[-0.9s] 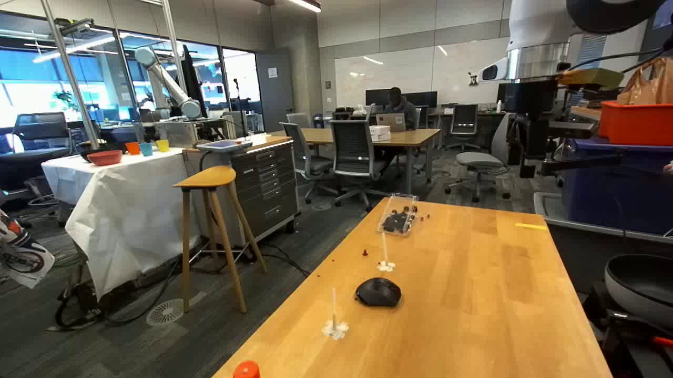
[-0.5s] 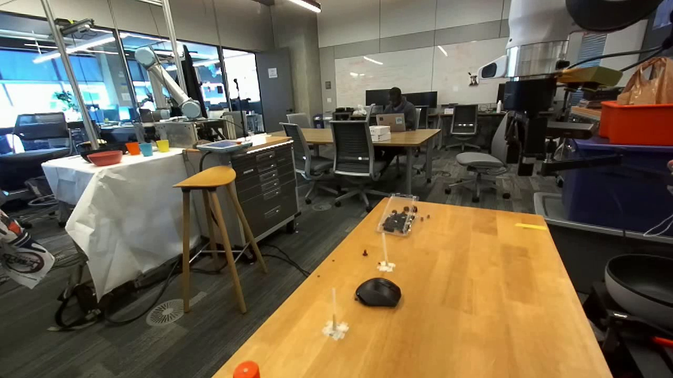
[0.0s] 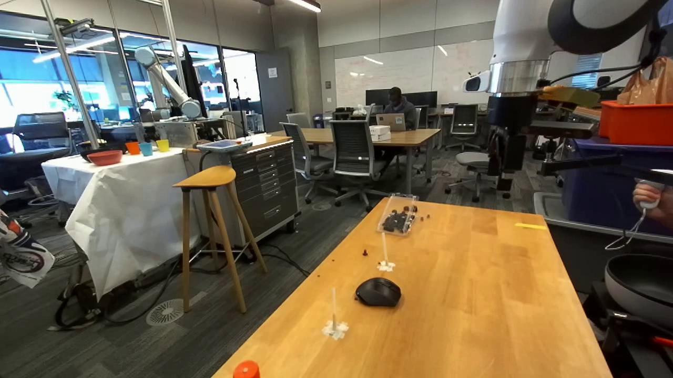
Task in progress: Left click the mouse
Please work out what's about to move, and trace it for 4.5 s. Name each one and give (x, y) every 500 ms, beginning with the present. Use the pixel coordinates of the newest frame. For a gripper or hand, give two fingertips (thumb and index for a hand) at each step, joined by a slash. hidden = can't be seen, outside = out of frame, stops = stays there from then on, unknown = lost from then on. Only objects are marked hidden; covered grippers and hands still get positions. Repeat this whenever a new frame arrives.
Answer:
robot gripper: (504, 189)/(496, 176) (450, 231)/(447, 221) (414, 261)/(415, 257) (393, 283)/(394, 280) (377, 289)/(379, 286) (377, 278)/(378, 275) (390, 253)/(390, 250) (420, 214)/(419, 211) (437, 198)/(435, 195) (450, 188)/(449, 185)
human hand: (644, 182)/(635, 189) (617, 196)/(610, 200) (600, 217)/(591, 219) (600, 225)/(590, 227) (606, 220)/(594, 223) (629, 190)/(619, 193) (657, 159)/(645, 164) (668, 150)/(659, 154) (669, 148)/(659, 150) (669, 146)/(657, 147)

